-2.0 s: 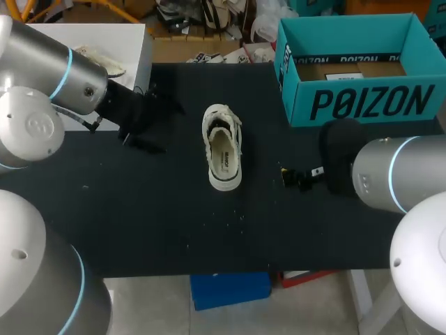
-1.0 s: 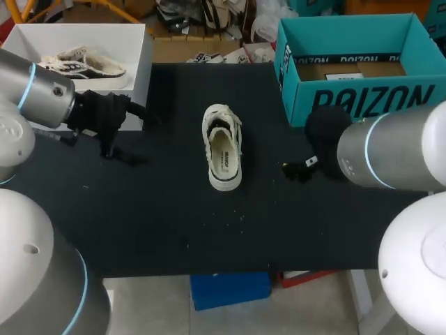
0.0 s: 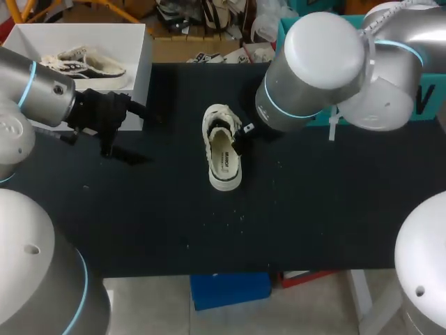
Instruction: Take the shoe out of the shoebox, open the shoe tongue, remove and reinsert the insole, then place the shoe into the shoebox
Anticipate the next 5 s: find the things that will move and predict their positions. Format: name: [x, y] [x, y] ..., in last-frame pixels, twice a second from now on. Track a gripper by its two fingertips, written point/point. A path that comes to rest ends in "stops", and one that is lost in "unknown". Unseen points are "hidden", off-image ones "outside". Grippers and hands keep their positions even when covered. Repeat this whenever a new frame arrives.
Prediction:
cream and black canvas sneaker: [223, 147] [223, 147] [223, 147] [223, 147] [223, 147] [223, 147] [223, 146] [227, 133] [239, 105] [257, 87] [283, 70]
robot's right gripper: [241, 149]/[273, 131] [229, 133]/[262, 130] [221, 129]/[251, 124] [226, 131]/[246, 127] [231, 135]/[251, 131] [228, 138]/[246, 134] [231, 142]/[242, 140] [233, 126]/[234, 125] [243, 87]/[244, 87] [246, 76]/[246, 76] [281, 54]/[281, 53]

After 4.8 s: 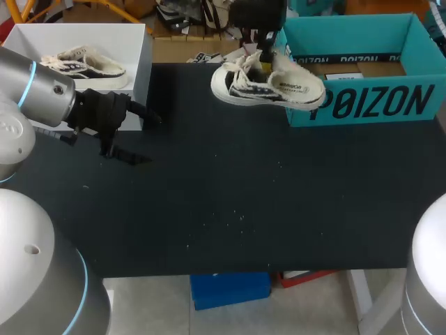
cream and black canvas sneaker: [268, 82] [301, 57] [332, 43] [353, 46] [360, 50] [360, 57] [355, 69] [346, 82] [343, 85] stops
robot's right gripper: [266, 71]/[266, 70] [291, 40]/[291, 39] [327, 31]/[327, 31] [355, 33]/[355, 33] [358, 40]/[358, 40] [360, 47]/[360, 47] [354, 63]/[354, 63] [348, 79]/[348, 78] [348, 81]/[347, 74] [350, 65]/[348, 55] [351, 37]/[351, 28]

